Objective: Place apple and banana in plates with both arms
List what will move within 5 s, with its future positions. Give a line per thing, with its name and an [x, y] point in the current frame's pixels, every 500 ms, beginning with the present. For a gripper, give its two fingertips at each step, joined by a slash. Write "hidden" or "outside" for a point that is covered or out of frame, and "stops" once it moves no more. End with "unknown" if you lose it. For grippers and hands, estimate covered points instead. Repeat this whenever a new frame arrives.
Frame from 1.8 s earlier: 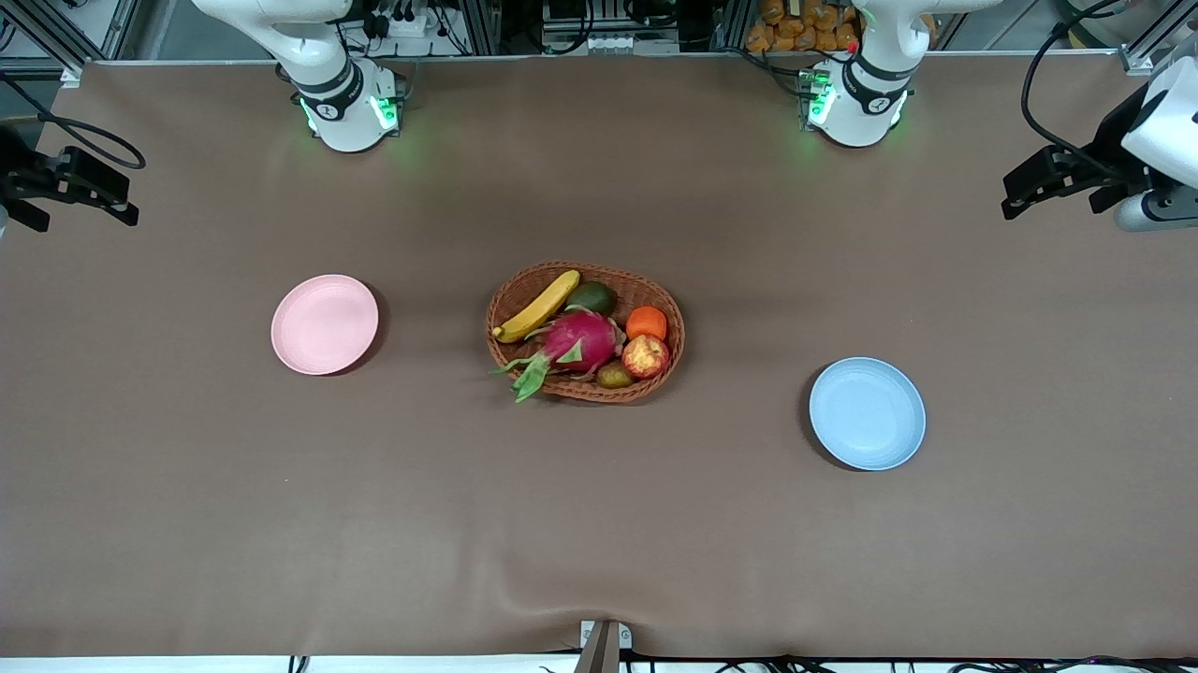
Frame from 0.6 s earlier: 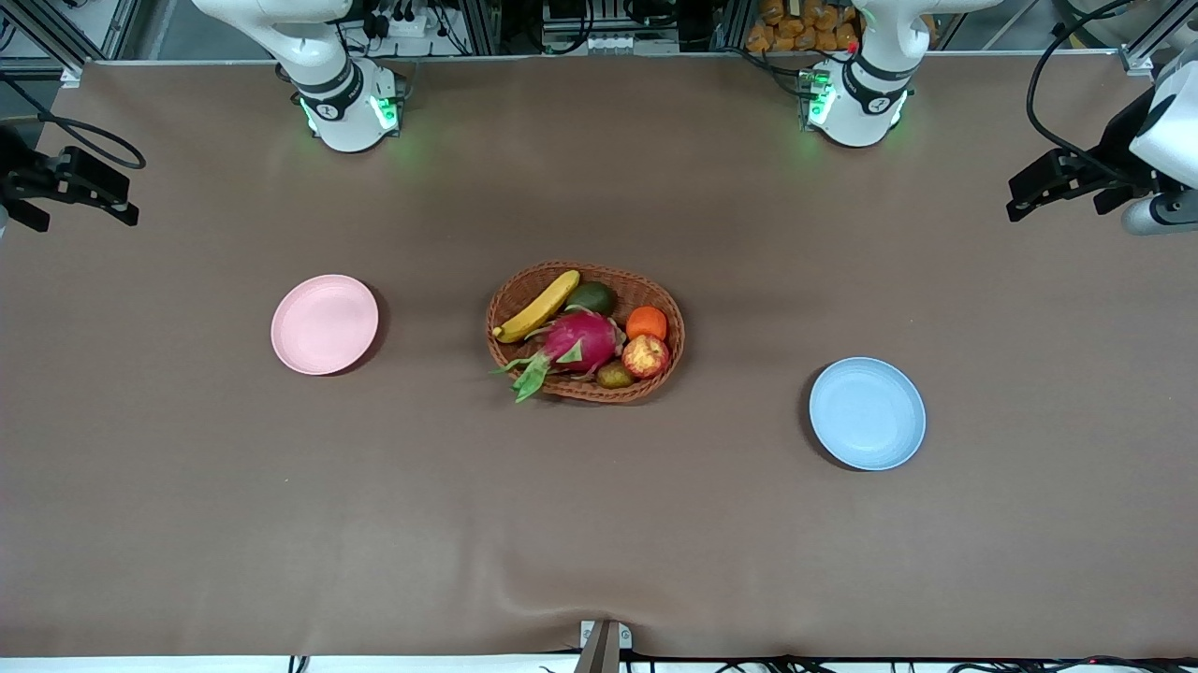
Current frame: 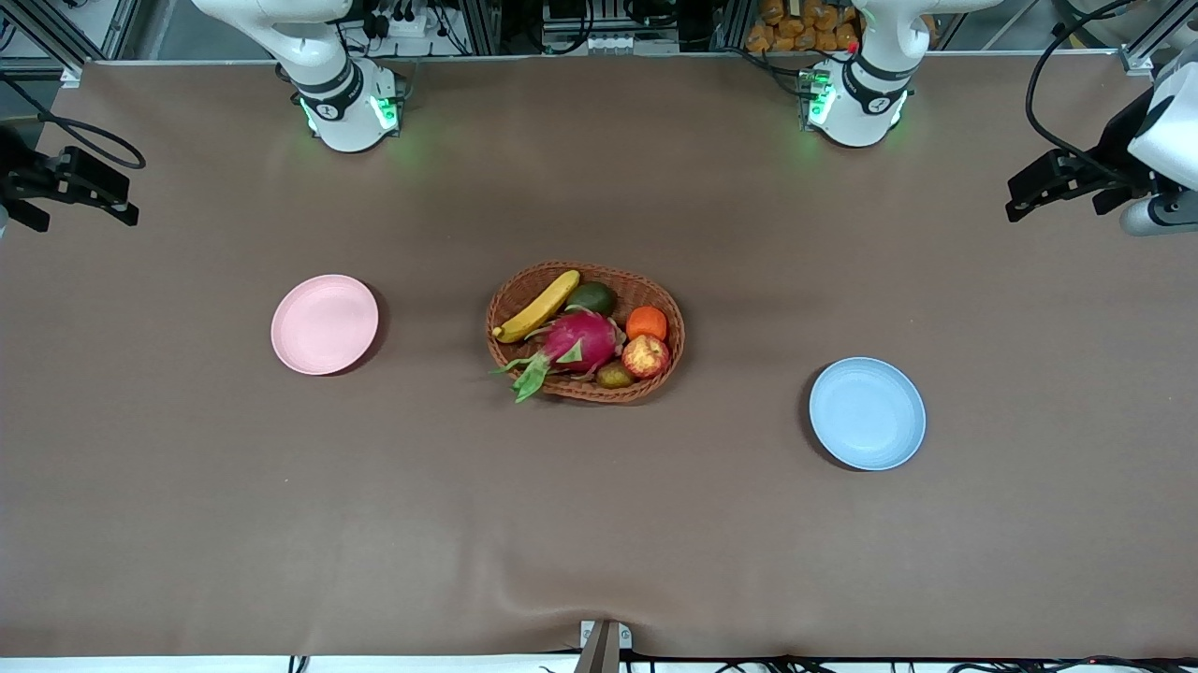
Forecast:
robot's left gripper: [1013, 216]/[1092, 208] [1012, 215]/[1092, 208] [1011, 216]/[1091, 208] [1009, 216]/[1088, 209] [1003, 219]/[1082, 212] [927, 261]/[1001, 261] [845, 305]/[913, 304] [734, 335]/[794, 327] [660, 356]/[713, 344] [633, 365]/[682, 350] [629, 366]/[676, 350]

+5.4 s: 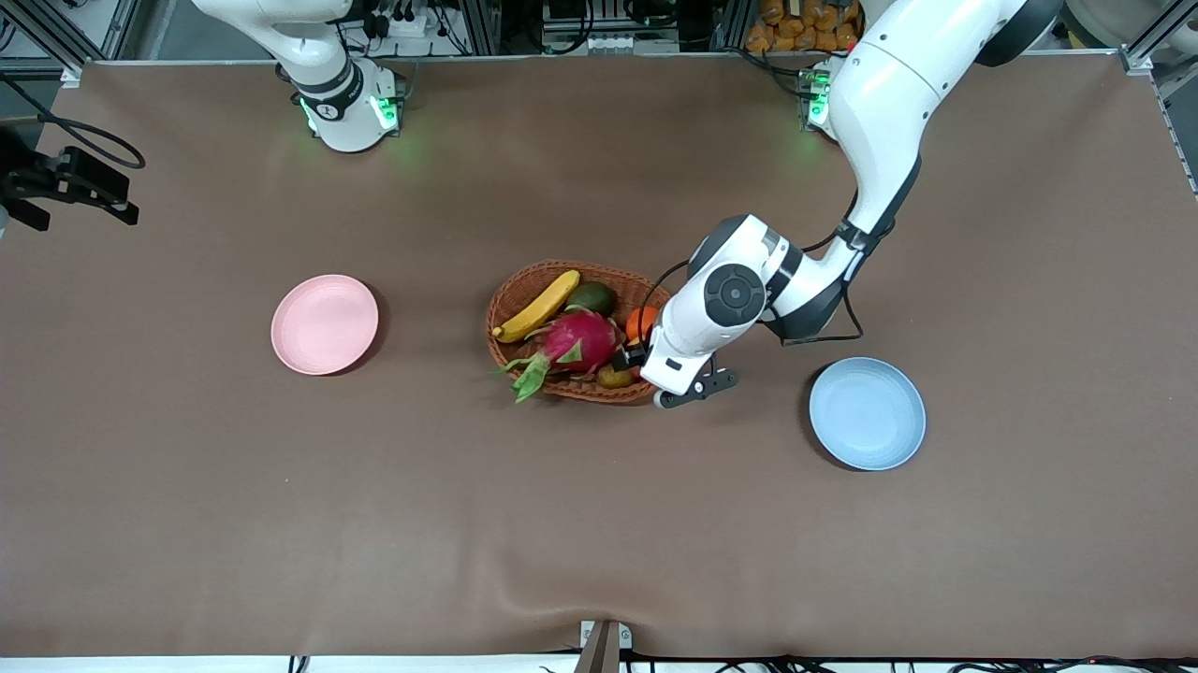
red-yellow apple: [646, 355] [646, 355] [646, 355] [647, 357] [691, 363] [757, 372] [825, 382] [866, 390] hidden hidden hidden
robot's left gripper: [624, 365]/[671, 349] [624, 364]/[671, 348] [624, 364]/[667, 350] [626, 365]/[664, 352] [649, 370]/[689, 355] [726, 377]/[770, 363] [817, 387]/[863, 382] [853, 389]/[901, 387] [860, 397]/[909, 398] [864, 405]/[912, 410] [852, 405]/[898, 411]
robot's right gripper: [50, 223]/[132, 217] [50, 223]/[132, 217] [50, 223]/[132, 217] [50, 223]/[132, 217] [51, 222]/[133, 216] [51, 222]/[133, 216] [51, 222]/[133, 216] [64, 230]/[144, 224] [123, 261]/[196, 252] [261, 297]/[322, 303] [376, 319]/[426, 342]

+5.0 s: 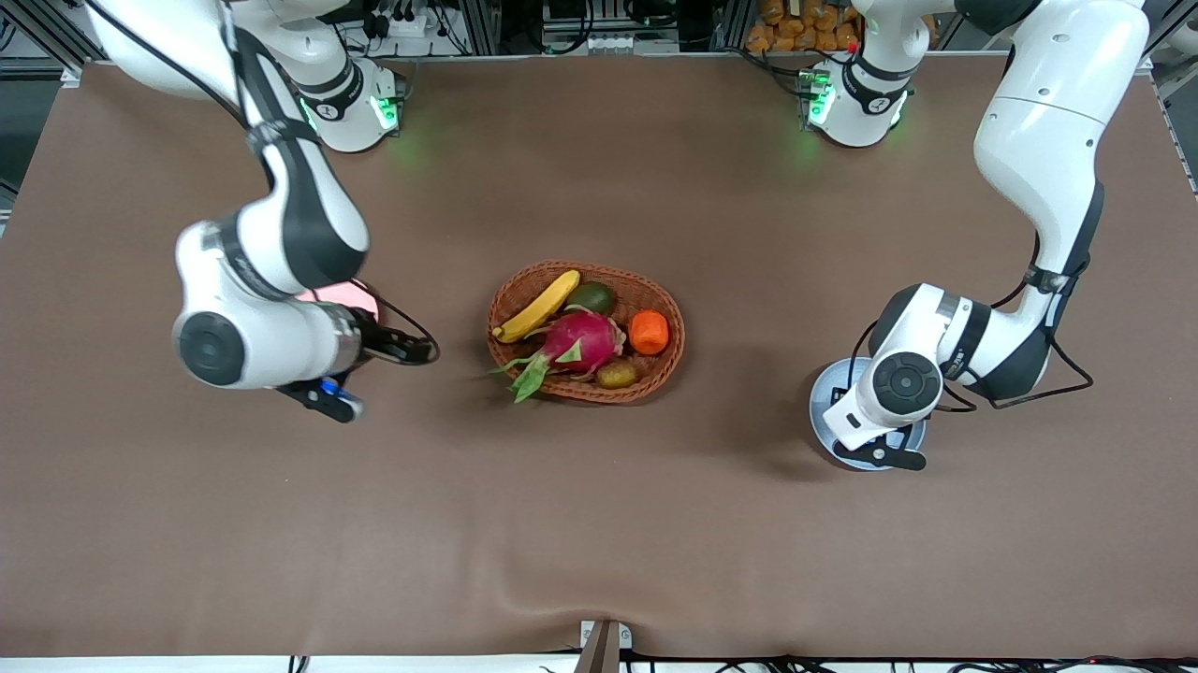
yellow banana: [539, 307] [539, 307] [539, 307] [539, 307] [539, 307] [527, 305] [492, 300] [458, 295] [374, 312] [332, 321] [330, 319]
robot's left gripper: [852, 405]/[898, 411] [860, 409]/[906, 416] [863, 409]/[909, 418] [861, 413]/[916, 423] [865, 420]/[925, 427] [880, 398]/[946, 396] [914, 346]/[988, 341] [921, 303]/[999, 296] [940, 260]/[1018, 251] [968, 246]/[1046, 234] [991, 224]/[1067, 210]
robot's right gripper: [376, 319]/[426, 342] [441, 330]/[485, 359] [464, 328]/[498, 350] [479, 325]/[506, 343] [486, 329]/[500, 339] [490, 330]/[499, 337] [490, 330]/[496, 334] [436, 322]/[442, 325] [329, 356]/[337, 357] [302, 373]/[309, 373] [303, 358]/[310, 358]

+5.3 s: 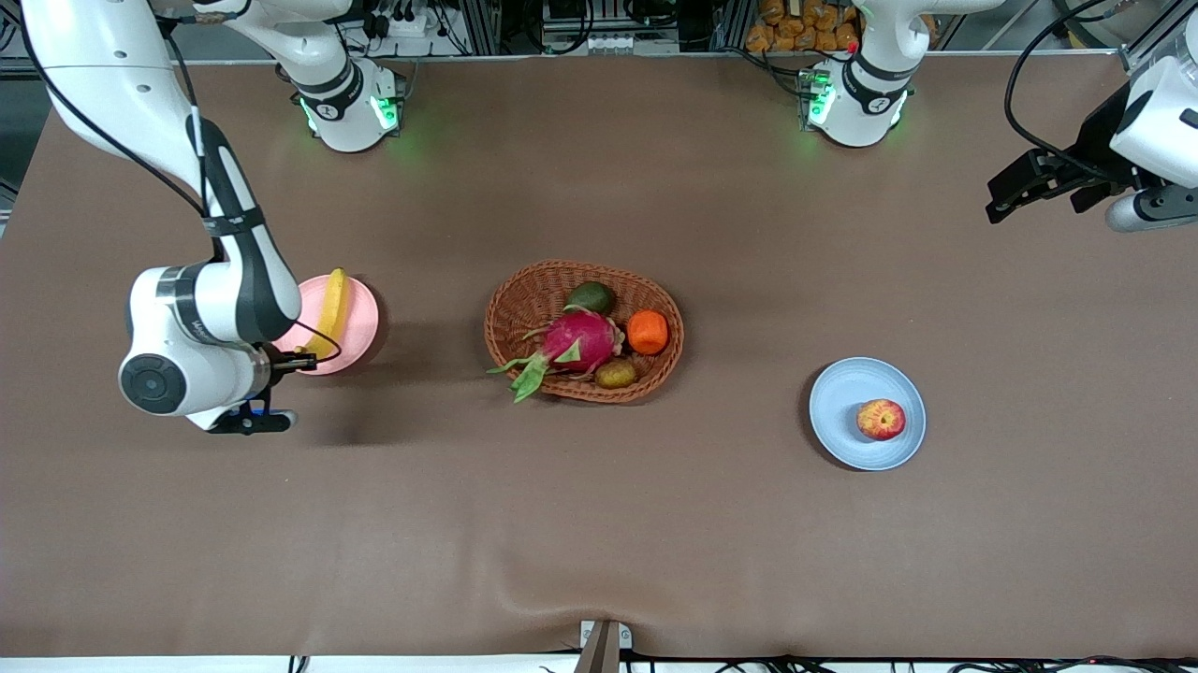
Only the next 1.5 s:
robot's right gripper: [289, 358]/[304, 357] [249, 370]/[303, 369] [183, 351]/[249, 349] [87, 240]/[169, 240]

